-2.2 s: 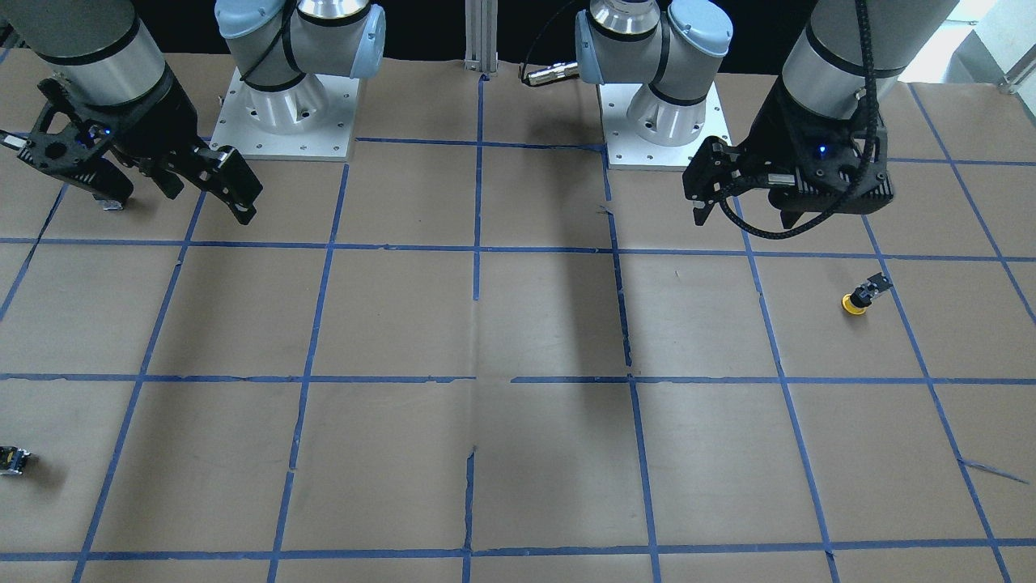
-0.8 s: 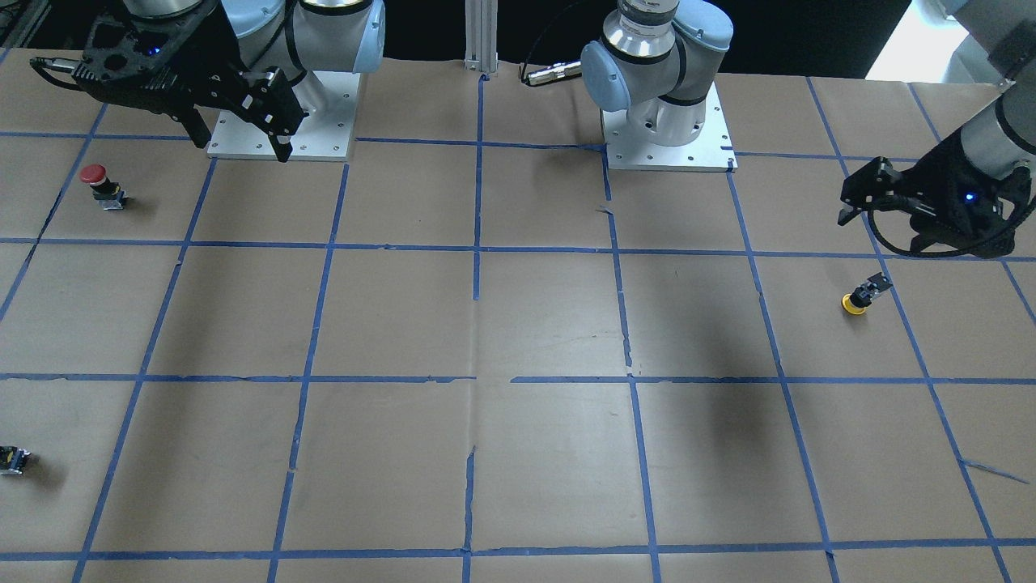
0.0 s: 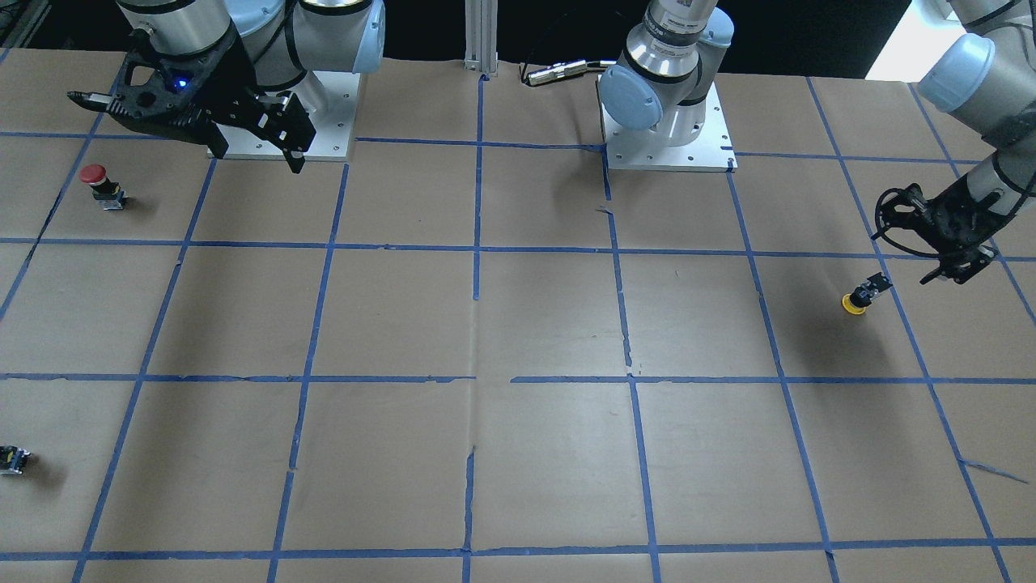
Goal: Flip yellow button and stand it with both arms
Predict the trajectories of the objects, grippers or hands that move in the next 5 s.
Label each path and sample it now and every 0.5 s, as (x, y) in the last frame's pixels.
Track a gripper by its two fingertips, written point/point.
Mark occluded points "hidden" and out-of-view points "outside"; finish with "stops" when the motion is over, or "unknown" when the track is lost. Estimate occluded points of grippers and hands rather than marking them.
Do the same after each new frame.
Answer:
yellow push button: (866, 295) (866, 295) (866, 295) (866, 295) (866, 295) (866, 295) (806, 264) (731, 226) (658, 186) (589, 144) (520, 102)
robot's left gripper: (922, 278)/(876, 238) (907, 298)/(873, 253) (899, 301)/(866, 257) (892, 298)/(863, 259) (888, 301)/(863, 268) (883, 294)/(871, 279) (870, 289)/(858, 273) (785, 242)/(775, 224) (665, 190)/(658, 169) (582, 146)/(574, 123) (518, 104)/(511, 80)
robot's right gripper: (296, 168)/(226, 154) (297, 170)/(227, 156) (297, 171)/(227, 157) (297, 171)/(227, 157) (297, 171)/(227, 157) (297, 172)/(228, 158) (315, 172)/(253, 155) (353, 172)/(311, 148) (381, 159)/(368, 120) (384, 166)/(382, 113) (426, 138)/(420, 84)

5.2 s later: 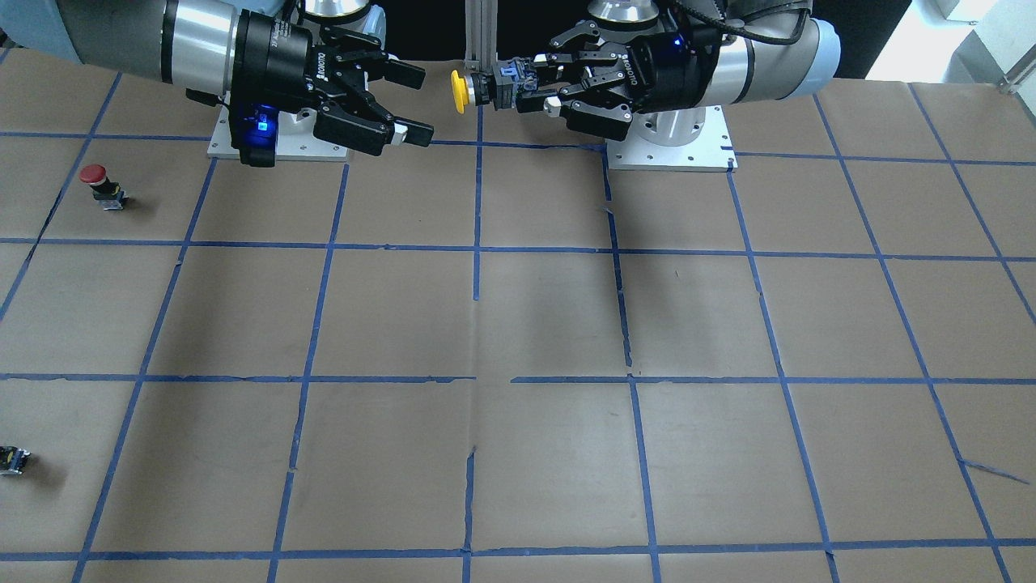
yellow push button: (494, 86) (494, 85) (494, 85) (494, 83) (494, 81) (494, 78) (478, 85) (416, 119) (354, 153) (251, 173) (138, 189)
robot's left gripper: (513, 101)/(506, 77) (513, 101)/(506, 76) (514, 100)/(507, 75) (514, 99)/(507, 75) (514, 98)/(507, 73) (513, 97)/(506, 70) (533, 117)/(514, 42) (574, 161)/(552, 78) (634, 253)/(599, 188) (737, 296)/(680, 259) (724, 279)/(653, 260)
robot's right gripper: (432, 135)/(425, 82) (439, 128)/(435, 76) (454, 119)/(449, 63) (468, 109)/(462, 55) (476, 101)/(472, 67) (476, 96)/(473, 71) (473, 96)/(472, 70) (430, 118)/(428, 95) (351, 161)/(338, 148) (246, 170)/(220, 171) (147, 178)/(116, 193)

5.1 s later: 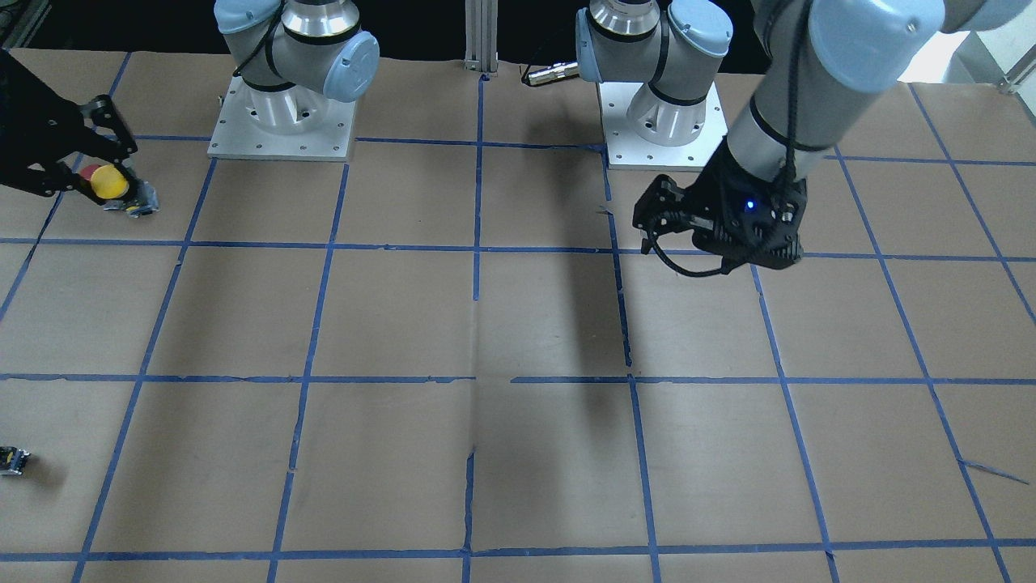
yellow push button: (125, 191) (71, 230) (53, 256) (55, 275) (58, 294) (60, 304) stops
robot's left gripper: (722, 268)/(650, 250) (759, 227)/(684, 218) (767, 193)/(692, 192) (740, 176)/(666, 170) (730, 185)/(655, 177) (752, 235)/(670, 227) (768, 212)/(687, 207) (761, 204)/(683, 199) (746, 214)/(671, 208) (756, 214)/(679, 209) (752, 234)/(677, 230)
robot's right gripper: (136, 182)/(105, 198) (68, 223)/(41, 246) (44, 259)/(24, 283) (50, 275)/(34, 299) (59, 283)/(45, 307) (63, 283)/(47, 309) (62, 265)/(27, 318) (36, 230)/outside (78, 189)/(2, 204) (199, 179)/(125, 176) (298, 157)/(229, 151)

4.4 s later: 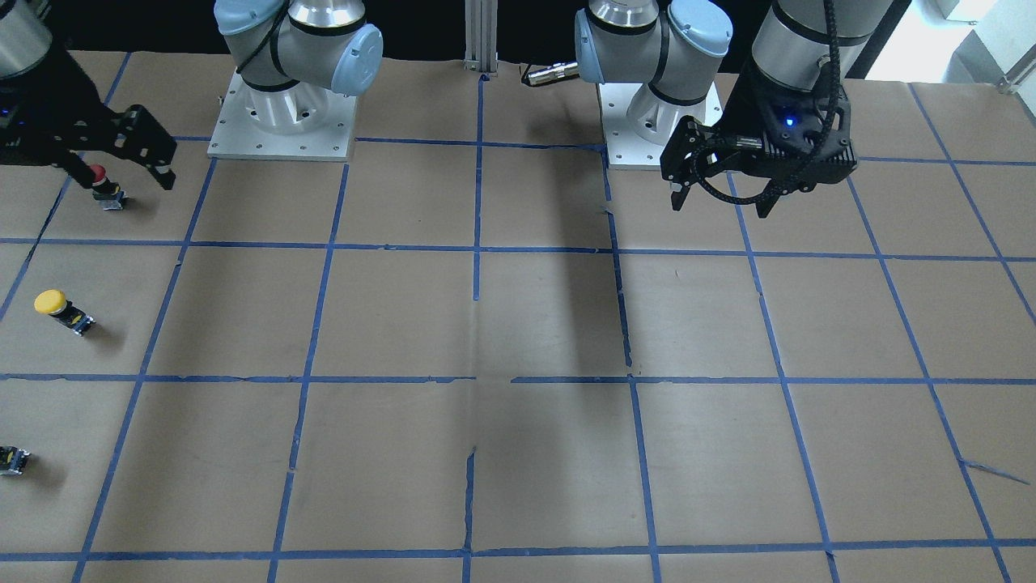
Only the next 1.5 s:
robot's left gripper: (754, 215)/(677, 208) (755, 222)/(680, 218) (748, 255)/(674, 252) (753, 237)/(677, 233)
robot's right gripper: (167, 184)/(92, 183) (278, 162)/(208, 157) (317, 155)/(247, 148) (298, 152)/(225, 141)

